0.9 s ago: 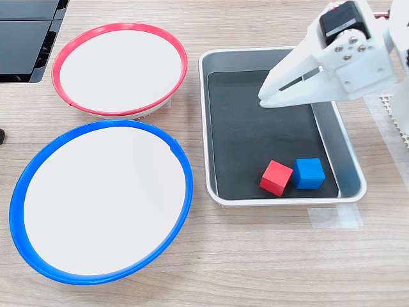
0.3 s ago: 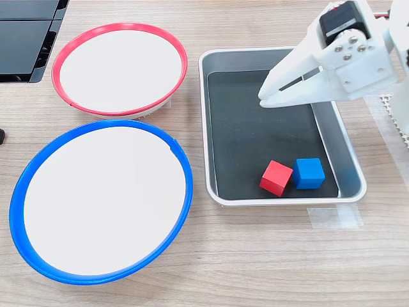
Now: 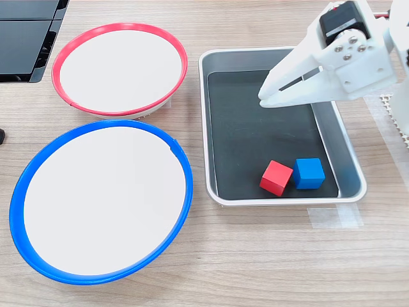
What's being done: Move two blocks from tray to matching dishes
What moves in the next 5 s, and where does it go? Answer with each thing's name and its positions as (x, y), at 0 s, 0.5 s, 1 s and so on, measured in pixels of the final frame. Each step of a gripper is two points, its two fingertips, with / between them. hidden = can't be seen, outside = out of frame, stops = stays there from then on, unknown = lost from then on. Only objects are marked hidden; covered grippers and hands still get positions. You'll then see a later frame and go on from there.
blue cube: (309, 173) (309, 173) (309, 173) (309, 174) (327, 169) (322, 164) (285, 147) (143, 151) (89, 223) stops
white robot gripper: (259, 97)/(261, 104) (268, 106)/(271, 113) (284, 145)/(324, 125) (288, 168)/(323, 141) (305, 181)/(329, 154) (305, 177)/(328, 151) (288, 160)/(294, 140) (137, 149)/(162, 141) (127, 173)/(146, 165) (258, 151)/(287, 117) (258, 179)/(286, 153)

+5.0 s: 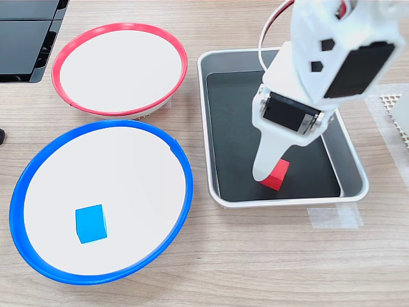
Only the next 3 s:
red cube: (274, 172) (265, 134) (166, 78) (129, 84) (127, 89) stops
white robot gripper: (258, 179)/(286, 153) (252, 144)/(272, 125) (152, 79)/(183, 70) (134, 29)/(148, 31) (177, 45)/(184, 51) (229, 77)/(233, 83) (260, 95)/(262, 103)

